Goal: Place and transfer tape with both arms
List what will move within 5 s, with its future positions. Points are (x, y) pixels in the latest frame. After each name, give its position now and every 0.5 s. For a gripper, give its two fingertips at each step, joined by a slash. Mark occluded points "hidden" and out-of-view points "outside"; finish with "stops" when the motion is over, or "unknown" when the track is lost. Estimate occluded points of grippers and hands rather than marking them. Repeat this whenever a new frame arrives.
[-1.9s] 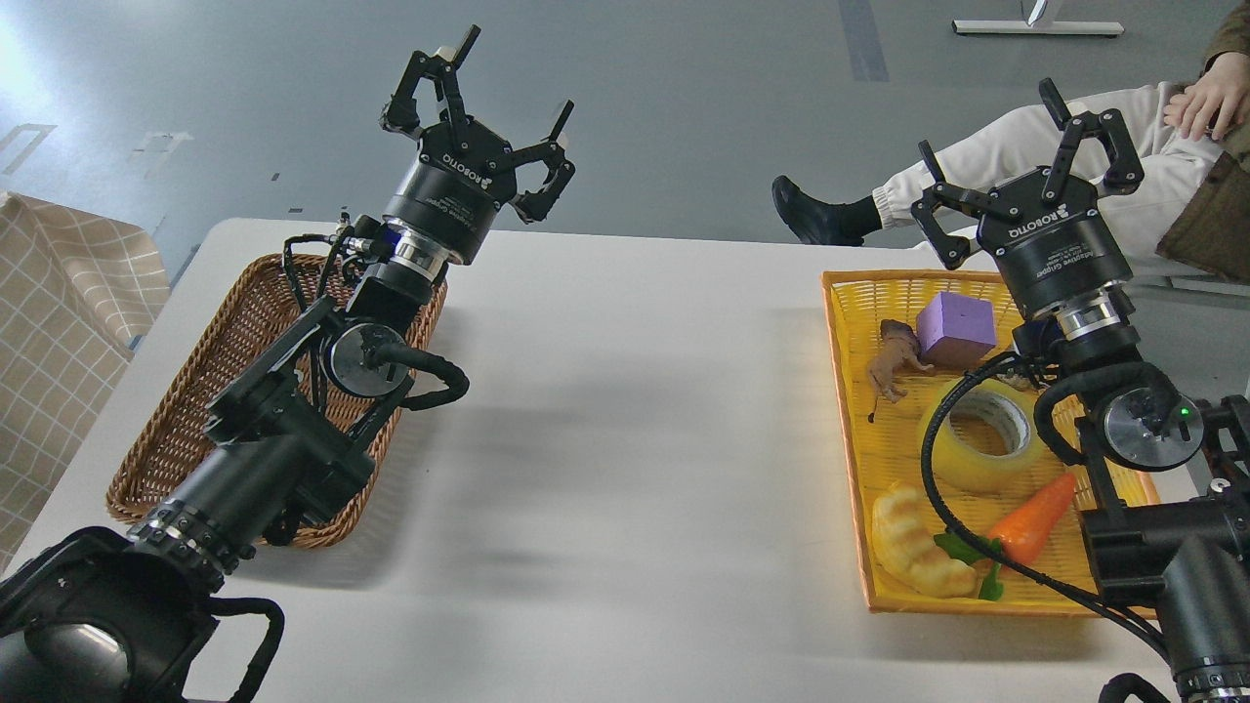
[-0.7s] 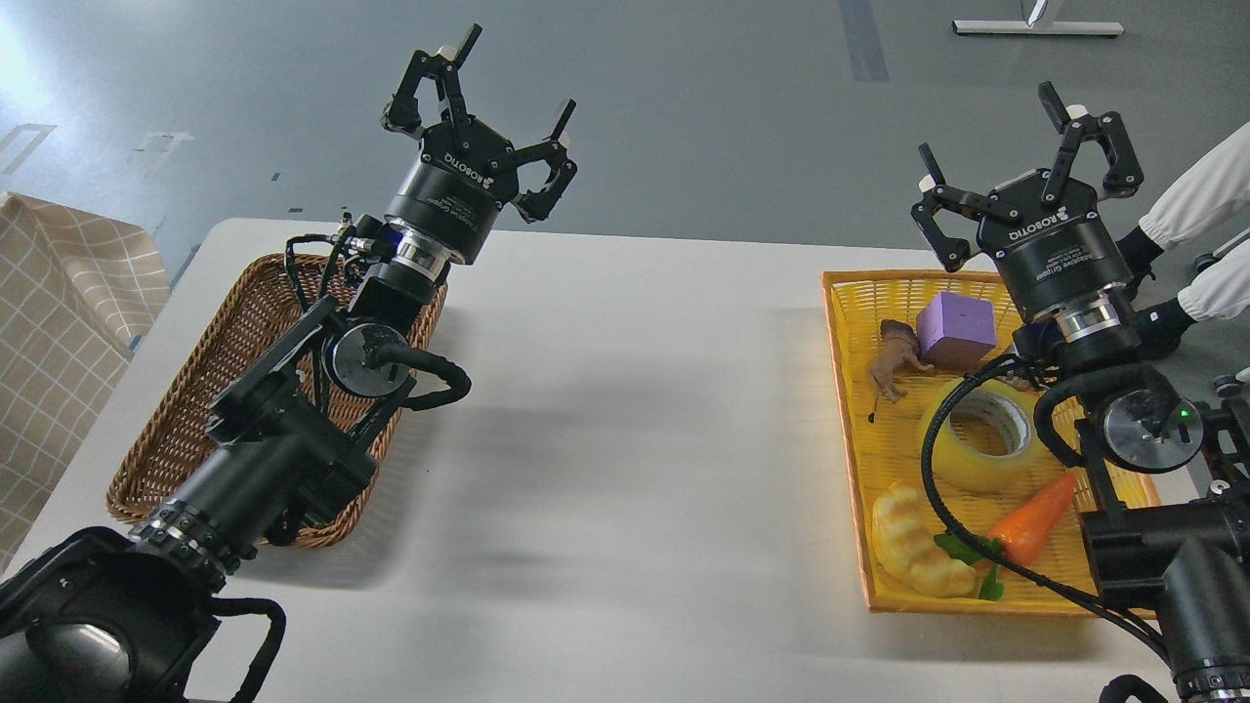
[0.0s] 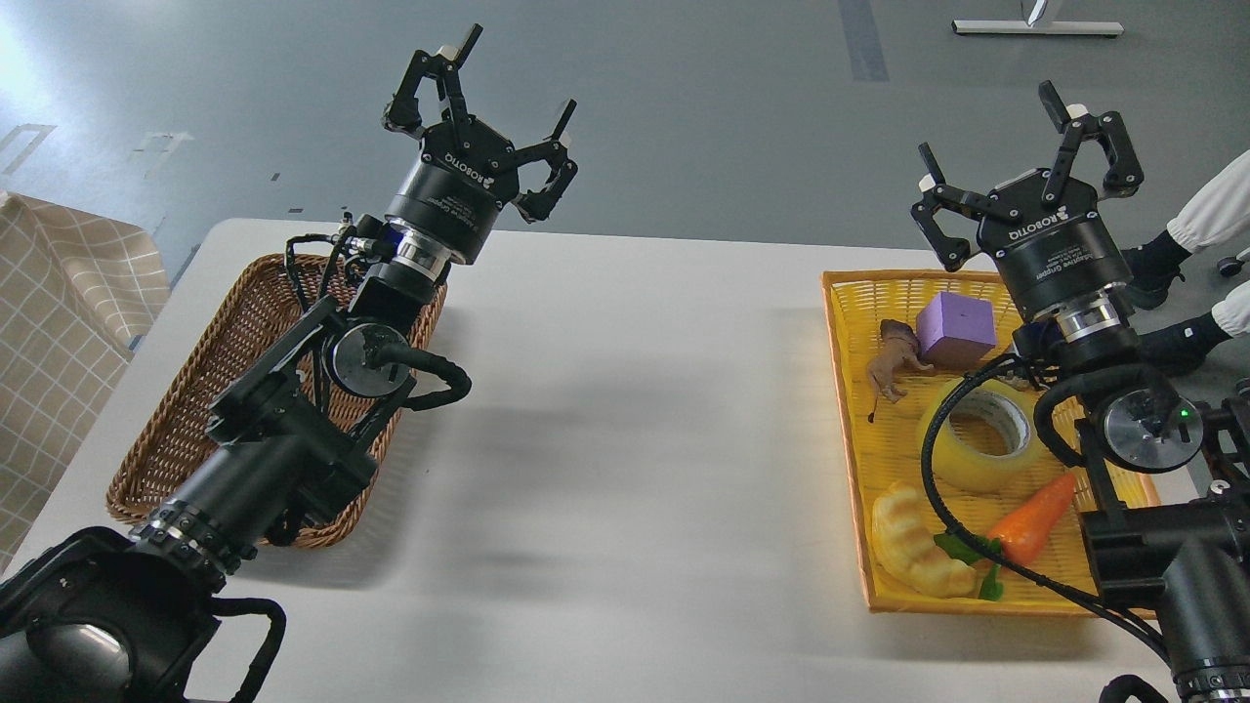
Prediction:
robot's right gripper: (1047, 85)/(934, 140) (1046, 85)/(933, 140) (1045, 85)/(933, 140) (1046, 84)/(933, 139) (1052, 80)/(938, 134) (1051, 75)/(937, 133) (1020, 60)/(935, 150) (965, 164)/(966, 236) (1038, 250)/(1097, 296) (1068, 307)/(1150, 326) (1032, 342)/(1109, 339)

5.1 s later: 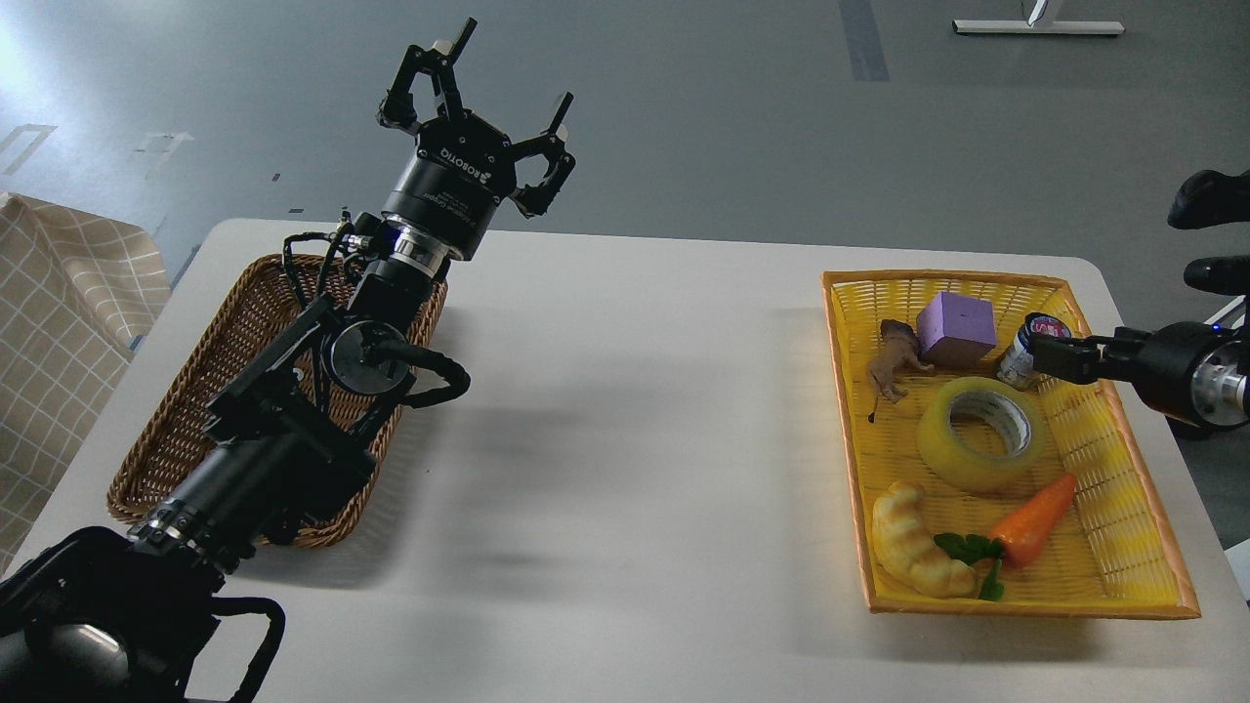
yellow tape roll: (980, 434) (980, 434) (980, 434) (974, 425) (938, 380) (866, 304) (728, 285) (661, 380) (656, 417) stops
robot's right gripper: (1029, 343)/(1106, 340) (1002, 398)/(1076, 393) (993, 425)/(1060, 424) (1005, 433)/(1029, 433) (1005, 377)/(1005, 377) (923, 276)/(923, 276) (744, 262)/(744, 262) (693, 366)/(693, 366) (681, 399)/(681, 399) (651, 399)/(716, 375) (674, 318)/(739, 315)

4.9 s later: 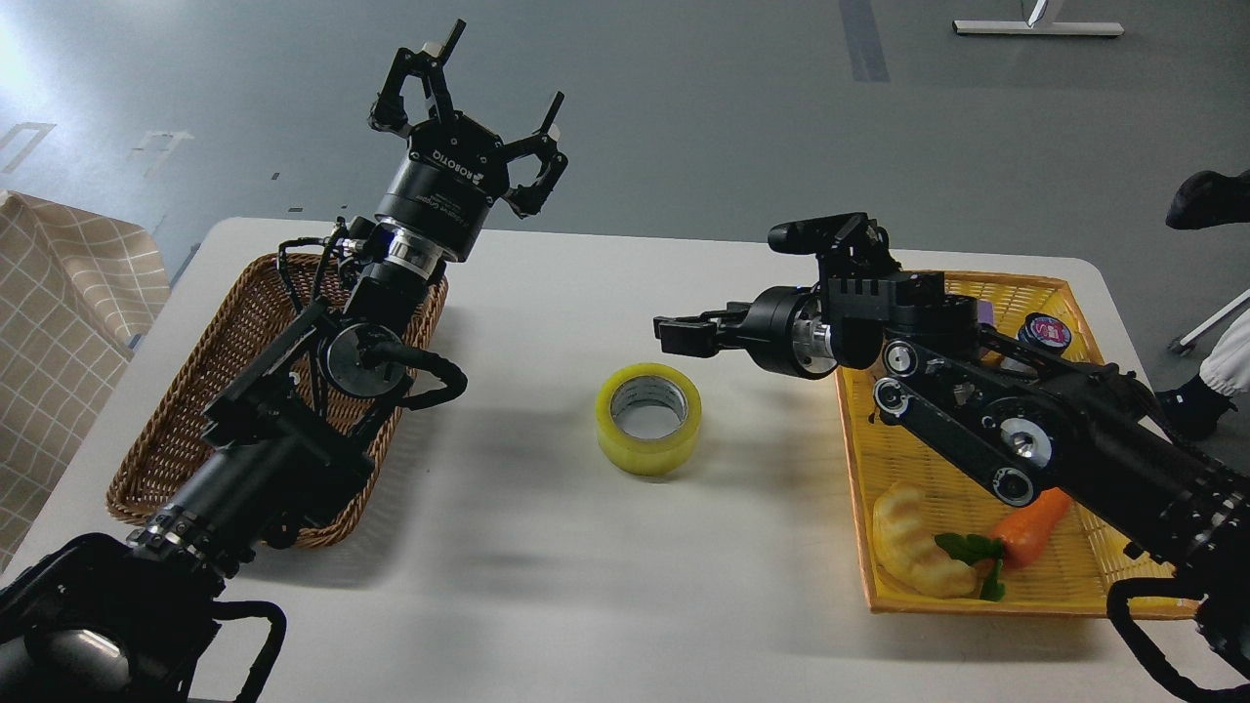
robot's left gripper: (458, 29)/(548, 92) (464, 34)/(552, 99) (467, 42)/(554, 107) (473, 38)/(559, 103) (470, 28)/(558, 95) (459, 22)/(550, 87) (460, 3)/(546, 77) outside/(569, 81) (555, 4)/(585, 94) (605, 72)/(589, 147) (643, 191)/(590, 210)
robot's right gripper: (658, 329)/(725, 317) (770, 205)/(803, 259) (1031, 6)/(939, 107) outside outside/(983, 4) outside/(998, 25) (1128, 17)/(997, 63) (1126, 29)/(996, 74) (1121, 44)/(993, 87) (1118, 51)/(991, 94) (1117, 54)/(991, 97)

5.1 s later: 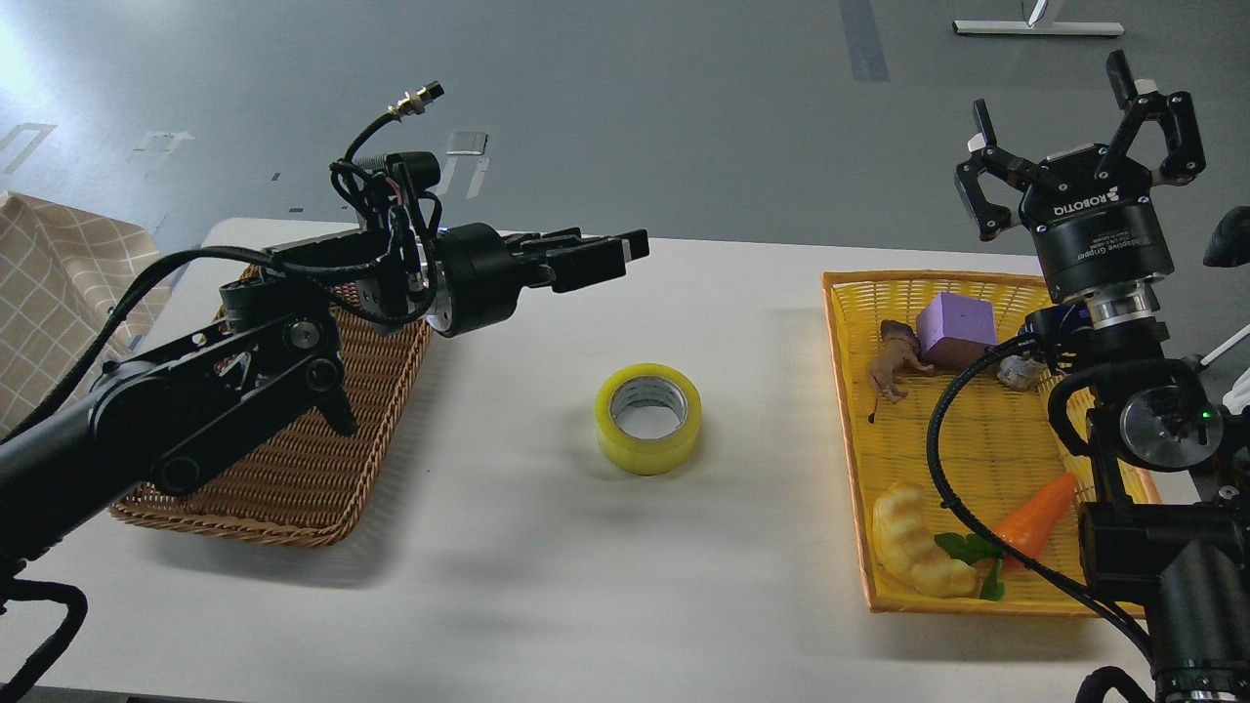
yellow tape roll: (649, 418) (649, 418) (649, 418) (649, 418) (649, 418) (646, 413) (639, 399) (565, 311) (490, 223) (404, 246) (304, 303)
robot's left gripper: (643, 234)/(583, 234) (616, 343)/(551, 311) (622, 363)/(555, 330) (640, 394)/(575, 359) (651, 407)/(589, 375) (641, 407)/(609, 391) (610, 369)/(610, 369) (571, 220)/(571, 220) (450, 181)/(450, 181) (377, 212)/(377, 212) (261, 281)/(261, 281)
robot's right gripper: (1117, 54)/(991, 97) (1117, 64)/(991, 106) (1113, 77)/(989, 118) (1112, 86)/(989, 126) (1111, 90)/(988, 131) (1109, 102)/(988, 141) (1110, 103)/(988, 142) stops

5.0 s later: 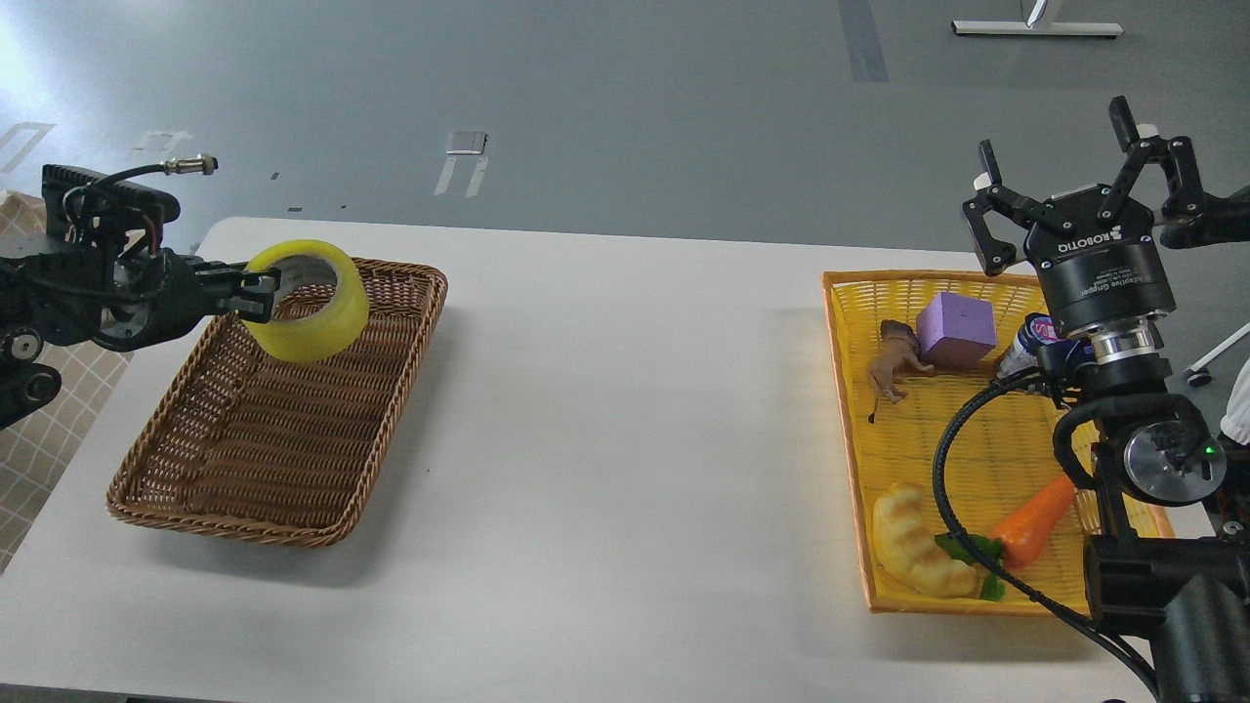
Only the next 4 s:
yellow tape roll: (305, 301) (286, 361) (291, 376) (295, 384) stops
robot's left gripper: (263, 278)/(263, 278) (245, 342)/(245, 342) (251, 357)/(251, 357) (278, 364)/(233, 356) (283, 327)/(208, 331) (245, 40)/(253, 131) outside outside/(450, 1) outside/(480, 4)
robot's right gripper: (1120, 100)/(996, 139) (1119, 103)/(996, 141) (1119, 102)/(996, 141) (1119, 103)/(996, 141) (1119, 108)/(996, 146) (1119, 102)/(995, 141) (1116, 40)/(987, 87) (1119, 0)/(990, 60) outside/(955, 61)

